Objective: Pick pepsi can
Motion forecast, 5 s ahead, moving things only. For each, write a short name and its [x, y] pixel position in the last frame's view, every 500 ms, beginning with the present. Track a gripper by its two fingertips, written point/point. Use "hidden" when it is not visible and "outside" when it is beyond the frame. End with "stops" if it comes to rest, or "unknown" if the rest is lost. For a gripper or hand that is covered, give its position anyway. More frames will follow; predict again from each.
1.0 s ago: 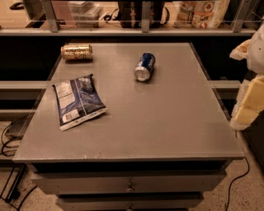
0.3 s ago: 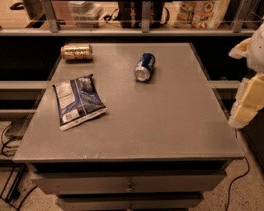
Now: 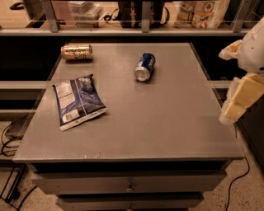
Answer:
robot gripper: [224, 121]/[220, 56] [204, 109]/[206, 53] [184, 95]/[195, 47] [179, 90]/[189, 45] [173, 85]/[184, 43] [167, 82]/[176, 43] [158, 82]/[165, 47] [150, 82]/[156, 50] [145, 81]/[151, 50] [141, 79]/[142, 57] [140, 76]/[139, 61]

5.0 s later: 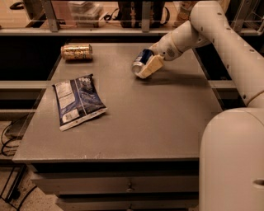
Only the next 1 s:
blue pepsi can: [143, 62] [150, 45] [160, 21]
robot gripper: [140, 76]/[139, 61] [148, 61]/[146, 45] [160, 40]/[156, 22]

